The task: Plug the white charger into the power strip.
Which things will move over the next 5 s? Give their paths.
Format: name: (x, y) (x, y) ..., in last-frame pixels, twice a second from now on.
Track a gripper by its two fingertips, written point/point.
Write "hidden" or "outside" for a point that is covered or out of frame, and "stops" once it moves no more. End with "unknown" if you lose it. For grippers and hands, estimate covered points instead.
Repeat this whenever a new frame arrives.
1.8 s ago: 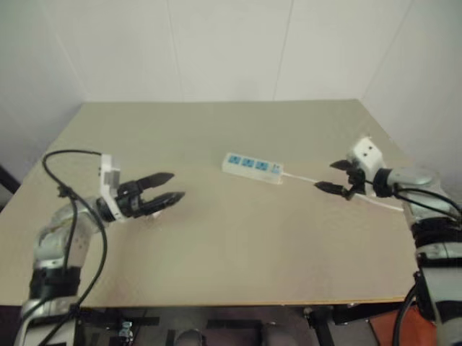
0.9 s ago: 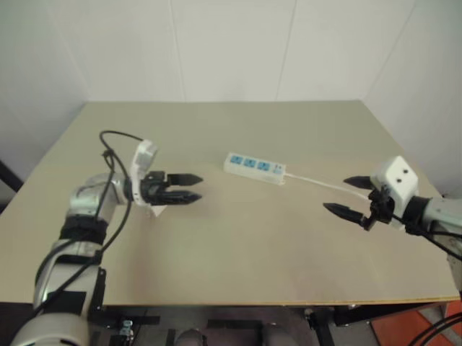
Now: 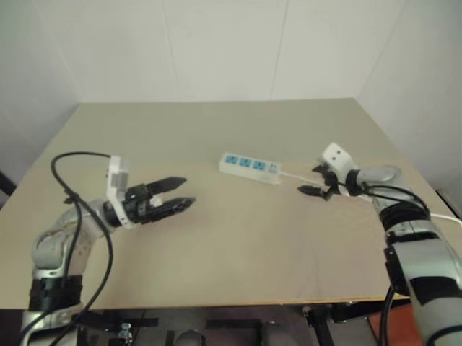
white power strip with blue sockets: (253, 168) (250, 168) (247, 167) (235, 167) (247, 191) (250, 195) stops
left gripper: (187, 180)/(196, 199) (184, 181)/(193, 201) (181, 183)/(191, 203) (183, 179)/(193, 201) (188, 176)/(196, 197) (187, 177)/(194, 199) (181, 179)/(189, 200) (177, 179)/(186, 200) (174, 180)/(184, 201) (173, 183)/(183, 204) (173, 184)/(182, 205)
right gripper: (311, 169)/(297, 188) (315, 177)/(305, 190) (318, 185)/(313, 191) (311, 188)/(310, 190) (335, 222)/(331, 227) (342, 225)/(335, 241) (335, 200)/(321, 224) (288, 191)/(270, 209) (277, 193)/(260, 210) stops

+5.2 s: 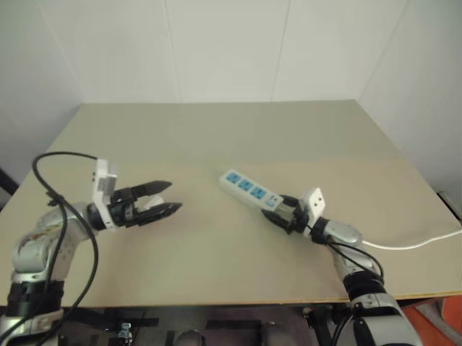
white power strip with blue sockets: (251, 194) (244, 205) (239, 206) (235, 206) (236, 205) (239, 204) (240, 206) (238, 210) (218, 216) (212, 236) (209, 242)
white charger: (153, 208) (153, 208) (153, 208) (153, 208) (153, 208) (152, 208) (156, 192) (172, 153) (192, 144) (199, 171) (206, 193)
left gripper: (173, 183)/(182, 204) (159, 182)/(175, 199) (158, 177)/(162, 183) (156, 186)/(158, 192) (159, 191)/(160, 199) (159, 198)/(160, 204) (162, 185)/(163, 190) (177, 145)/(181, 149) (192, 134)/(199, 137) (199, 163)/(206, 168) (207, 185)/(213, 192)
right gripper: (279, 195)/(261, 210) (276, 201)/(264, 223) (270, 199)/(260, 223) (267, 200)/(256, 223) (268, 200)/(256, 223) (271, 200)/(258, 222) (272, 202)/(259, 224) (270, 205)/(259, 228) (251, 209)/(242, 235) (244, 224)/(237, 251) (241, 228)/(235, 255)

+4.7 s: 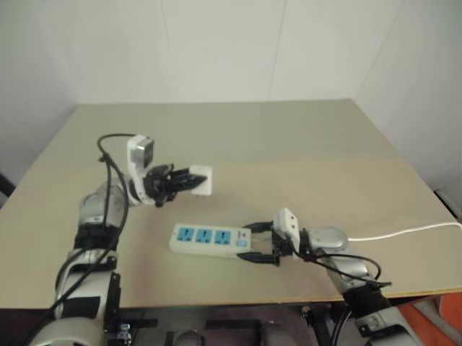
white power strip with blue sockets: (210, 241) (208, 242) (205, 243) (204, 245) (203, 245) (203, 245) (202, 246) (202, 246) (200, 246) (197, 246) (195, 247)
white charger: (201, 180) (210, 202) (218, 224) (220, 230) (221, 232) (220, 234) (220, 236) (219, 237) (216, 238) (212, 239) (208, 239)
left gripper: (201, 172)/(208, 177) (211, 194)/(217, 202) (222, 216)/(226, 226) (224, 222)/(228, 232) (224, 223)/(228, 234) (224, 224)/(227, 235) (225, 227)/(228, 239) (223, 228)/(226, 240) (220, 229)/(223, 241) (216, 230)/(219, 242) (212, 231)/(214, 243)
right gripper: (242, 227)/(236, 254) (240, 228)/(234, 255) (238, 229)/(231, 256) (236, 230)/(230, 258) (236, 230)/(229, 258) (235, 231)/(229, 259) (235, 231)/(228, 259) (234, 231)/(228, 259) (232, 231)/(226, 259) (230, 231)/(223, 259) (228, 231)/(221, 259)

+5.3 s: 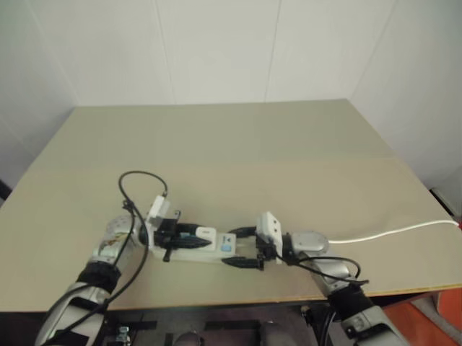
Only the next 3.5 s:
left gripper: (210, 230)/(212, 242) (212, 231)/(214, 244) (214, 231)/(216, 244) (210, 230)/(210, 246) (203, 229)/(201, 250) (197, 230)/(191, 257) (179, 214)/(172, 245) (148, 211)/(141, 245)
right gripper: (228, 231)/(221, 259) (230, 231)/(222, 259) (232, 231)/(224, 259) (231, 231)/(223, 259) (230, 230)/(223, 259) (229, 229)/(224, 258) (239, 225)/(237, 256) (280, 222)/(283, 257)

